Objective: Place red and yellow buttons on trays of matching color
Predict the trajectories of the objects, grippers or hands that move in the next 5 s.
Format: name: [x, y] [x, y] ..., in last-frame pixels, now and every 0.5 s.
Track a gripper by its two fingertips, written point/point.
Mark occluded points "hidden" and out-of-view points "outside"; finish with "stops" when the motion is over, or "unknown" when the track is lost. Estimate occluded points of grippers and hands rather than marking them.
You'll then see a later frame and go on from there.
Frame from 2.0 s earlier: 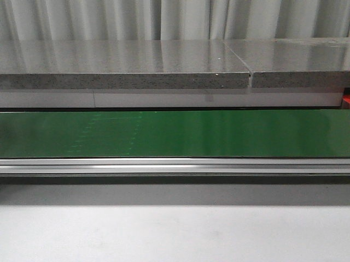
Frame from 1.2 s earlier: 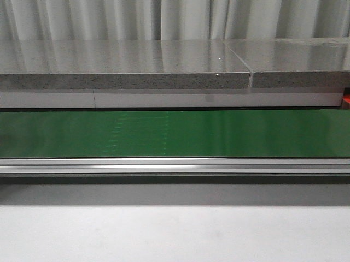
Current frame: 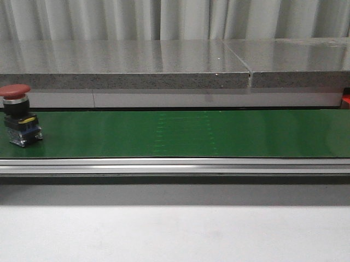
red push button: [21, 116] [40, 116] [57, 116] [78, 115] [97, 115] [118, 115] [138, 115] [158, 115] [178, 115] [198, 114] [219, 114]
yellow push button: hidden hidden hidden hidden hidden hidden hidden hidden [2, 111] [11, 111] [21, 111]

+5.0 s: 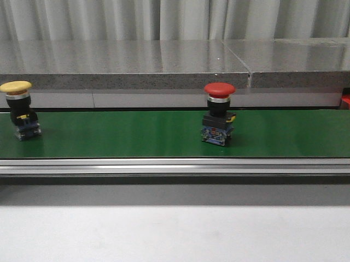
red push button: [219, 114] [239, 114] [260, 114] [283, 108] [310, 75] hidden hidden hidden hidden hidden hidden
yellow push button: [21, 111] [40, 111] [59, 110] [79, 110] [96, 110] [116, 110] [134, 110] [154, 109] [175, 109] [195, 109] [215, 109]
robot's right gripper: outside outside [320, 131]/outside [273, 104]/[302, 98] [290, 87]/[307, 86] outside outside outside outside stops

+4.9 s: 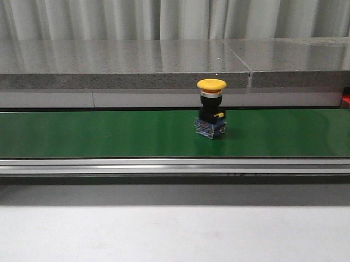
yellow push button: [211, 109] [231, 109] [249, 109] [269, 108] [290, 108] [311, 108] [332, 108] [345, 108] hidden hidden hidden
robot's right gripper: outside outside outside outside outside outside [349, 103]/outside [338, 105]/outside outside outside outside

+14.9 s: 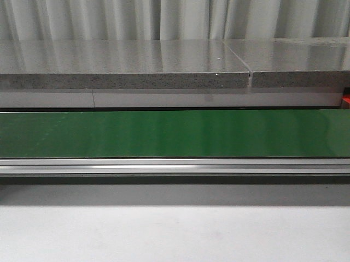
red push button: hidden hidden hidden hidden hidden hidden hidden hidden [8, 114] [28, 114] [49, 114]

